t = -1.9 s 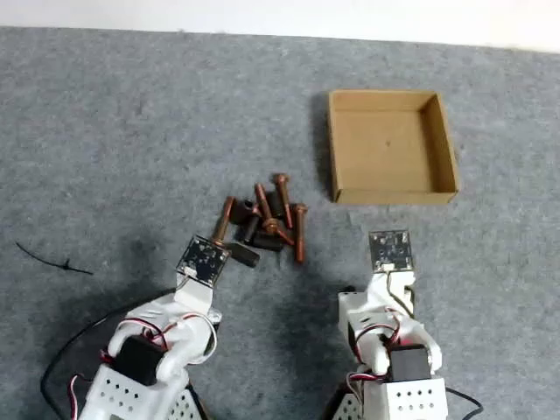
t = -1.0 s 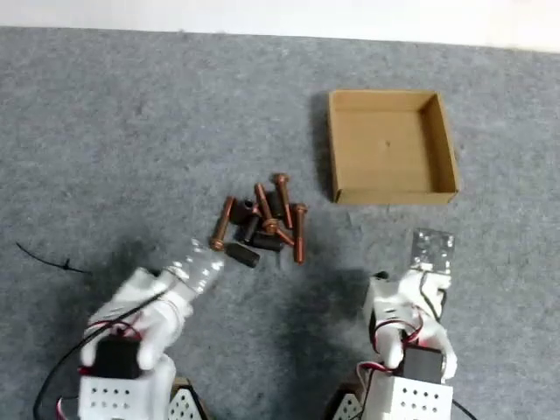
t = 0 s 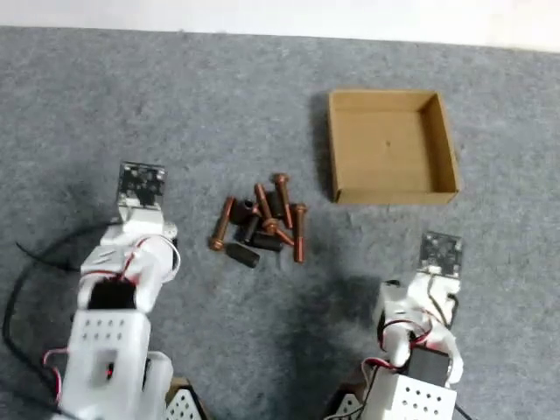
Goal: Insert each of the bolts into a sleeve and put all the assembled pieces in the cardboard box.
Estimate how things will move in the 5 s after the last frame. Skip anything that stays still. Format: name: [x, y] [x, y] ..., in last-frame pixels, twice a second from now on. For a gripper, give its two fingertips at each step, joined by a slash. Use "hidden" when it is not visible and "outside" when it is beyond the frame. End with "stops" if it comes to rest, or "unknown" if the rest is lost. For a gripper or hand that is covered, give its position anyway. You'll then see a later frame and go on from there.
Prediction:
left gripper: [136, 226]/[143, 227] [132, 234]/[139, 235] [128, 241]/[135, 241] stops
right gripper: [405, 297]/[412, 298] [384, 279]/[392, 279] [346, 257]/[356, 256] [256, 229]/[273, 223] [234, 225]/[255, 220] [235, 213]/[261, 209] [242, 218]/[264, 214] [243, 217]/[265, 213] [240, 215]/[264, 211] [234, 226]/[253, 221] [240, 220]/[258, 216]

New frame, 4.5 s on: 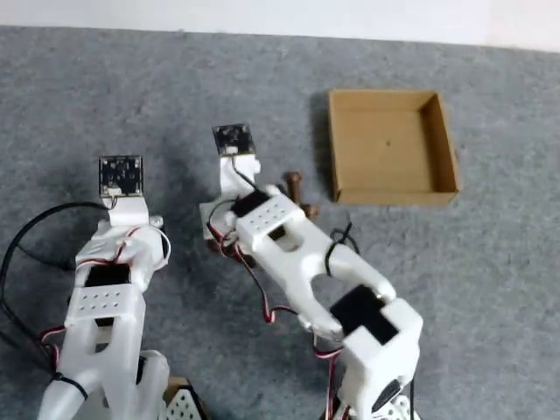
black sleeve: hidden hidden hidden hidden hidden hidden hidden hidden hidden [305, 262] [302, 250]
left gripper: [128, 240]/[135, 240] [127, 239]/[134, 239] [127, 238]/[134, 238] [127, 237]/[134, 237] [127, 237]/[134, 237] [127, 237]/[134, 237] [127, 237]/[134, 237] [127, 237]/[134, 237] [127, 237]/[134, 237] [158, 233]/[165, 234] [172, 225]/[179, 226]
right gripper: [234, 227]/[252, 221] [240, 220]/[259, 215] [247, 213]/[265, 209] [257, 214]/[275, 209] [289, 249]/[306, 240] [314, 290]/[331, 281] [322, 310]/[338, 301] [317, 308]/[334, 299] [315, 284]/[332, 274] [298, 263]/[315, 254] [291, 246]/[310, 237]

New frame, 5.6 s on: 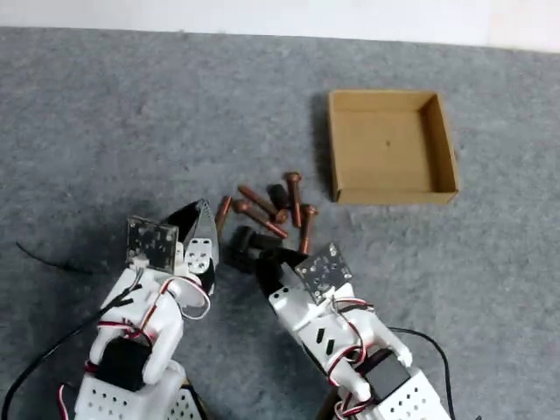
copper bolt: [219, 223] [219, 223] [219, 223] [219, 223] [219, 223] [219, 223] [219, 223] [219, 223] [200, 225] hidden [168, 231]
black sleeve: [270, 259] [265, 251] [264, 250] [290, 239] [293, 238] [293, 238] [293, 238] [293, 238] [297, 238] stops
left gripper: [198, 202]/[205, 200] [220, 213]/[227, 211] [193, 210]/[206, 204] [191, 204]/[200, 200] [195, 208]/[208, 206] [205, 217]/[226, 217] [205, 217]/[227, 219] [212, 216]/[227, 219] [194, 217]/[207, 220] [171, 208]/[178, 218] [166, 225]/[167, 237]
right gripper: [259, 257]/[277, 249] [254, 250]/[272, 241] [253, 249]/[271, 240] [279, 238]/[298, 229] [282, 237]/[301, 228] [282, 237]/[301, 228] [282, 237]/[301, 228] [282, 237]/[301, 228] [286, 235]/[306, 226] stops

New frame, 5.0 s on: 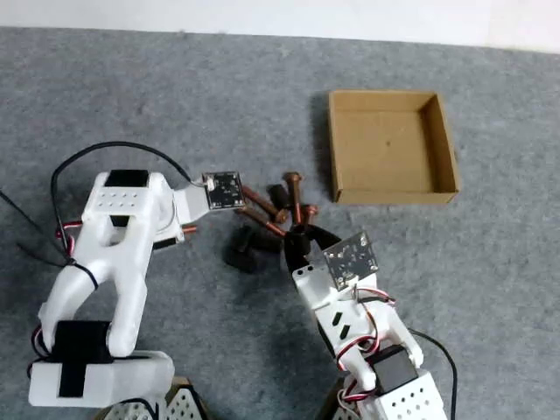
copper bolt: [168, 231] [171, 240] [172, 243] [172, 243] [181, 234] [181, 237] [175, 227] [160, 211] [145, 199] [171, 199] [223, 194]
black sleeve: [298, 239] [298, 239] [298, 239] [298, 239] [298, 239] [298, 239] [298, 239] [298, 239] [298, 239] [292, 239] [277, 238]
left gripper: [166, 225]/[167, 237] [155, 222]/[165, 243] [143, 229]/[161, 231] [146, 255]/[168, 234] [165, 241]/[173, 228] [167, 243]/[175, 231] [163, 228]/[172, 217] [151, 209]/[163, 200] [141, 197]/[155, 190] [167, 198]/[184, 193] [219, 195]/[238, 189]
right gripper: [287, 234]/[307, 226] [287, 234]/[307, 226] [287, 234]/[307, 226] [287, 234]/[307, 226] [287, 234]/[307, 226] [287, 234]/[307, 226] [287, 234]/[307, 226] [287, 234]/[307, 226] [287, 234]/[307, 226] [280, 234]/[300, 225] [263, 233]/[282, 222]

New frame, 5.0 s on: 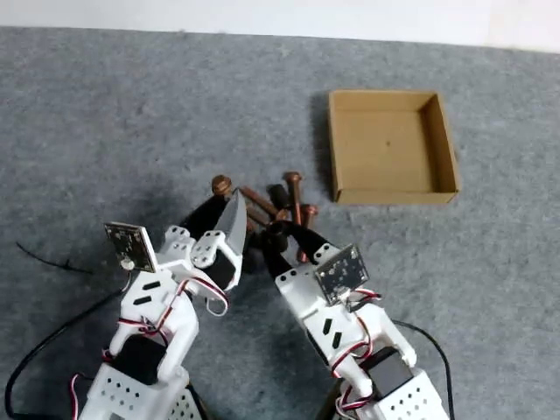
copper bolt: [223, 194] [229, 187] [240, 192] [249, 201] [260, 216] [263, 224] [277, 231] [283, 231] [310, 220] [333, 215] [343, 199]
black sleeve: [277, 238] [272, 244] [272, 244] [277, 243] [278, 244] [278, 245] [282, 243] [286, 238] [312, 227] [333, 220] [343, 201]
left gripper: [219, 195]/[238, 189] [223, 188]/[248, 182] [234, 194]/[257, 188] [242, 203]/[265, 198] [252, 218]/[274, 216] [255, 223]/[278, 223] [232, 217]/[296, 228] [193, 191]/[229, 179] [189, 188]/[195, 188] [176, 203]/[182, 204] [174, 200]/[180, 201]
right gripper: [263, 233]/[282, 222] [257, 238]/[276, 228] [258, 238]/[276, 228] [262, 237]/[279, 227] [263, 237]/[281, 227] [263, 238]/[281, 228] [268, 236]/[286, 226] [274, 233]/[294, 222] [297, 221]/[318, 212] [322, 213]/[344, 206] [332, 196]/[353, 190]

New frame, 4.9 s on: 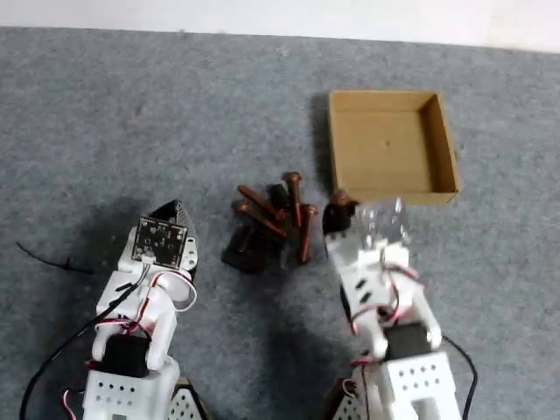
copper bolt: [339, 213] [361, 147] hidden hidden hidden hidden [375, 168] stops
black sleeve: [339, 215] [361, 145] hidden hidden hidden hidden [379, 161] stops
right gripper: [327, 209]/[349, 202] [352, 145]/[371, 143] [365, 152]/[382, 157] [370, 154]/[390, 166] [364, 154]/[389, 167] [337, 182]/[362, 189] [297, 224]/[321, 222] [299, 233]/[322, 230] [301, 241]/[323, 237] [305, 251]/[325, 247] [306, 253]/[326, 249]

